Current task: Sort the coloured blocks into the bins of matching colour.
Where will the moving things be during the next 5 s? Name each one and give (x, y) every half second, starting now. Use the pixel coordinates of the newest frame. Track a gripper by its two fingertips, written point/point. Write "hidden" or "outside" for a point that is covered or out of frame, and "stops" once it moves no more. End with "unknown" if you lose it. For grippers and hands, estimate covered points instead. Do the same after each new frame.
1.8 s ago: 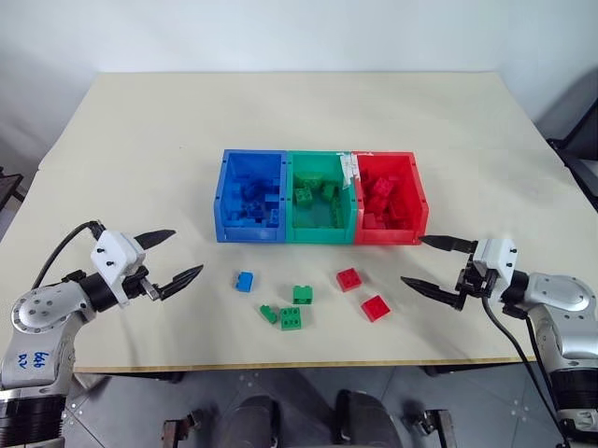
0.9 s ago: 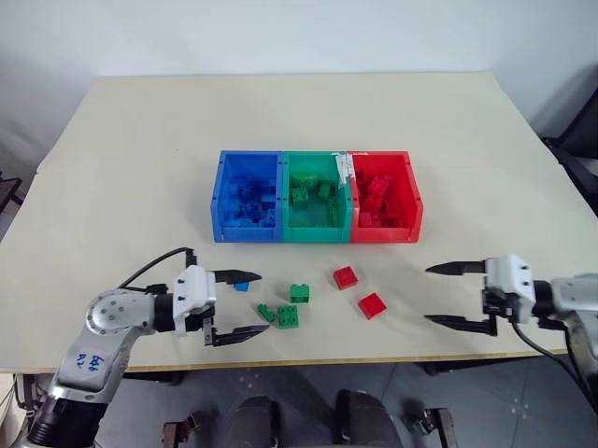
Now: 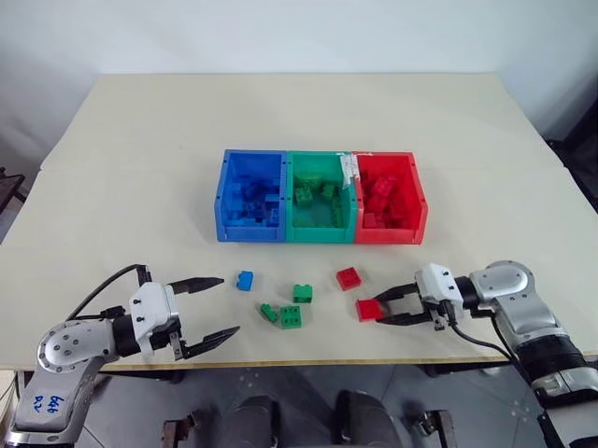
red square block: (368, 310) (388, 228) (401, 193) (400, 190) (401, 190) (401, 190) (400, 190) (400, 189) (406, 191) stops
red square block: (349, 278) (348, 279) (350, 279) (349, 278) (356, 262) (373, 223) (390, 183) (383, 196) (388, 198) stops
left gripper: (224, 280)/(240, 327) (224, 247)/(246, 291) (239, 245)/(258, 289) (237, 258)/(252, 303) (219, 264)/(236, 308) (224, 253)/(245, 295) (228, 243)/(254, 283) (184, 251)/(209, 287) (263, 255)/(274, 299) (311, 264)/(319, 304) (309, 273)/(314, 291)
right gripper: (373, 299)/(376, 320) (401, 206)/(388, 229) (440, 205)/(422, 237) (414, 245)/(407, 286) (364, 245)/(366, 284) (380, 208)/(375, 237) (397, 170)/(383, 189) (401, 229)/(393, 269) (416, 261)/(409, 305) (425, 272)/(414, 315) (428, 270)/(415, 314)

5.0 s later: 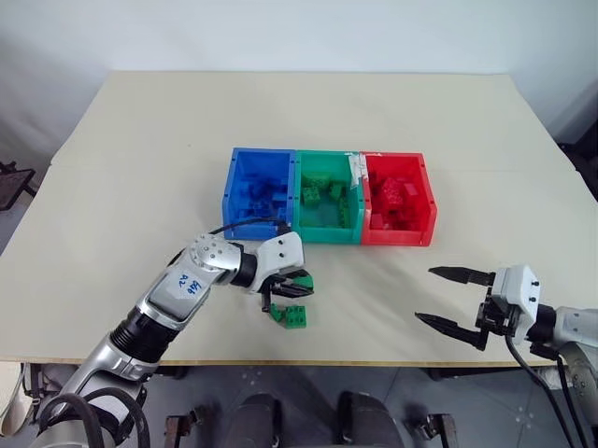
green block: (303, 283) (317, 244) (326, 216) (330, 217) (332, 217) (332, 217) (333, 217) (333, 217) (321, 214) (325, 214) (328, 215)
green square block: (295, 316) (294, 317) (291, 317) (294, 317) (295, 316) (294, 316) (312, 258) (338, 188) (322, 190) stops
left gripper: (309, 273)/(314, 291) (320, 210)/(334, 236) (295, 176)/(313, 210) (220, 228)/(237, 267) (254, 274)/(263, 318) (298, 296)/(300, 331) (312, 245)/(320, 270) (336, 175)/(350, 199) (285, 196)/(299, 238) (262, 253)/(263, 300) (261, 291)/(253, 337)
right gripper: (428, 270)/(415, 314) (437, 246)/(413, 282) (433, 230)/(405, 264) (398, 249)/(385, 292) (400, 270)/(394, 314) (410, 285)/(404, 333) (422, 262)/(404, 304) (438, 228)/(407, 259) (420, 224)/(392, 262) (398, 248)/(386, 291) (395, 270)/(392, 316)

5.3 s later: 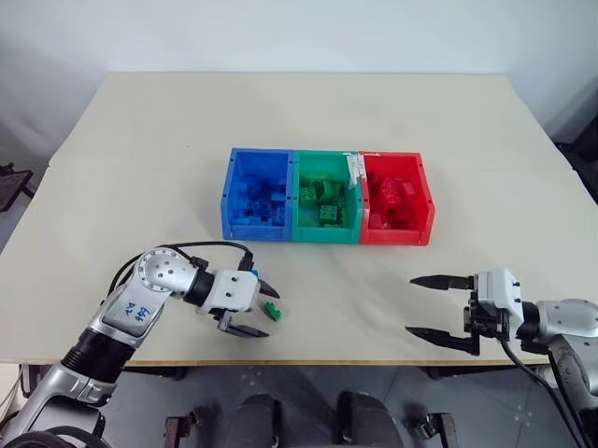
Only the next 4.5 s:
thin green block: (272, 312) (277, 316) (297, 283) (313, 249) (325, 221) stops
small blue block: (250, 279) hidden hidden hidden (247, 280) (248, 280) (249, 281) (252, 264) (247, 185) (254, 192)
left gripper: (280, 297)/(270, 335) (278, 311)/(276, 320) (260, 280)/(265, 300) (229, 252)/(242, 282) (201, 234)/(221, 273) (197, 257)/(220, 295) (245, 263)/(268, 290) (254, 254)/(267, 268) (245, 173)/(268, 189) (252, 172)/(283, 200)
right gripper: (409, 281)/(405, 328) (414, 278)/(407, 324) (405, 264)/(395, 309) (391, 253)/(383, 300) (378, 247)/(373, 294) (377, 255)/(377, 302) (397, 265)/(395, 309) (403, 258)/(395, 301) (419, 223)/(392, 260) (423, 206)/(392, 242)

